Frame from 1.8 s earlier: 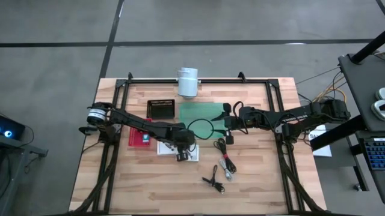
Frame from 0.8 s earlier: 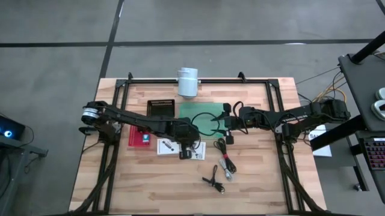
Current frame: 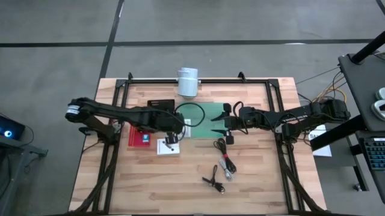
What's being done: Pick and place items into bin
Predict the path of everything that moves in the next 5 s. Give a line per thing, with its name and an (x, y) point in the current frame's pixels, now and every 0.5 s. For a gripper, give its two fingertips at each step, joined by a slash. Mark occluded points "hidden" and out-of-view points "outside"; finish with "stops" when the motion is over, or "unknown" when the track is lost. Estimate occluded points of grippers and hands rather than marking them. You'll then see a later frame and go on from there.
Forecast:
white product box: (179, 128) (172, 110) (166, 103) (163, 100) (161, 105) stops
robot's left gripper: (178, 120)/(178, 121) (172, 104)/(172, 104) (162, 93)/(162, 93) (165, 94)/(165, 94) (162, 98)/(162, 99) (163, 100)/(163, 101) (163, 98)/(164, 103) (175, 112)/(176, 117) (175, 130)/(176, 135) (173, 132)/(173, 137) (172, 132)/(173, 137)

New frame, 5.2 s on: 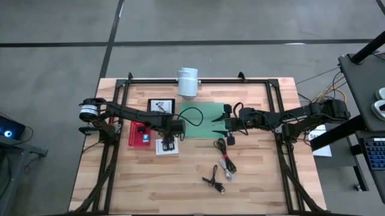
white product box: (167, 146) (167, 147) (167, 147) (168, 144) (164, 124) (162, 108) stops
robot's left gripper: (171, 133)/(172, 138) (170, 136)/(170, 141) (170, 139)/(170, 143) (172, 140)/(172, 140) (169, 117)/(169, 117) (163, 98)/(163, 98) (167, 98)/(167, 98) (167, 100)/(168, 100) (169, 97)/(169, 101) (174, 108)/(175, 112) (170, 122)/(170, 126)
robot's right gripper: (212, 130)/(211, 122) (212, 130)/(211, 122) (212, 130)/(211, 122) (212, 130)/(211, 122) (212, 130)/(211, 122) (212, 130)/(211, 122) (212, 130)/(211, 123) (212, 131)/(211, 123) (212, 131)/(211, 123) (212, 131)/(211, 123) (212, 141)/(210, 133)

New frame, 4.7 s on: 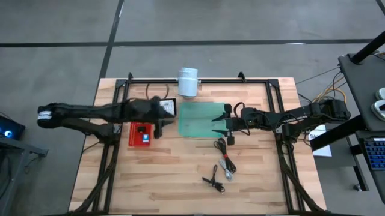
black cable with red tie: (225, 155) (225, 155) (225, 155) (225, 155) (225, 155) (225, 157) (227, 157) (214, 137) (209, 120) (208, 109) (206, 112)
robot's left gripper: (173, 115)/(174, 120) (167, 125)/(166, 130) stops
robot's right gripper: (211, 130)/(211, 122) (213, 147)/(211, 138) (211, 137)/(213, 129) (224, 140)/(229, 136) (222, 148)/(226, 144) (219, 152)/(224, 147) (222, 152)/(223, 152) (209, 138)/(209, 137) (205, 109)/(205, 109) (203, 109)/(203, 109) (202, 111)/(202, 108)

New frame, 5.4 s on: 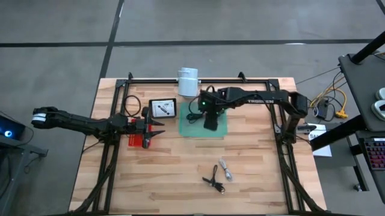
bundled white cable: (226, 170) (226, 170) (226, 170) (226, 170) (227, 169) (229, 168) (224, 156) (211, 125) (213, 120) (213, 124) (213, 125)
robot's right gripper: (207, 118)/(209, 114) (219, 151)/(220, 147) (222, 161)/(225, 156) (223, 167)/(226, 161) (223, 168)/(226, 163) (226, 168)/(227, 166) (223, 155)/(223, 155) (210, 123)/(210, 122) (214, 115)/(214, 114) (211, 122)/(214, 119) (212, 155)/(211, 151)

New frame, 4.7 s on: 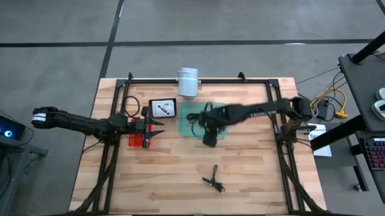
robot's right gripper: (207, 133)/(209, 129) (216, 164)/(213, 160) (215, 171)/(213, 166) (215, 175)/(212, 170) (215, 175)/(213, 171) (215, 175)/(214, 173) (214, 174)/(213, 172) (214, 176)/(212, 173) (211, 174)/(211, 174) (208, 174)/(208, 174) (208, 172)/(207, 171)

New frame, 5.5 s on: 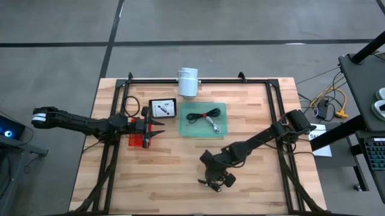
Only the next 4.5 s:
small black cable: (212, 176) (212, 176) (206, 161) (200, 134) (199, 128) stops
small black cable: (211, 185) (211, 185) (211, 185) (211, 185) (211, 185) (211, 185) (211, 185) (211, 185) (211, 188) (205, 153)
robot's right gripper: (212, 178)/(207, 173) (212, 178)/(207, 174) (208, 167)/(208, 167) (199, 123)/(200, 123) (198, 118)/(200, 114) (199, 161)/(198, 154) (211, 188)/(210, 180) (215, 190)/(214, 183) (215, 190)/(215, 186) (212, 168)/(212, 168)

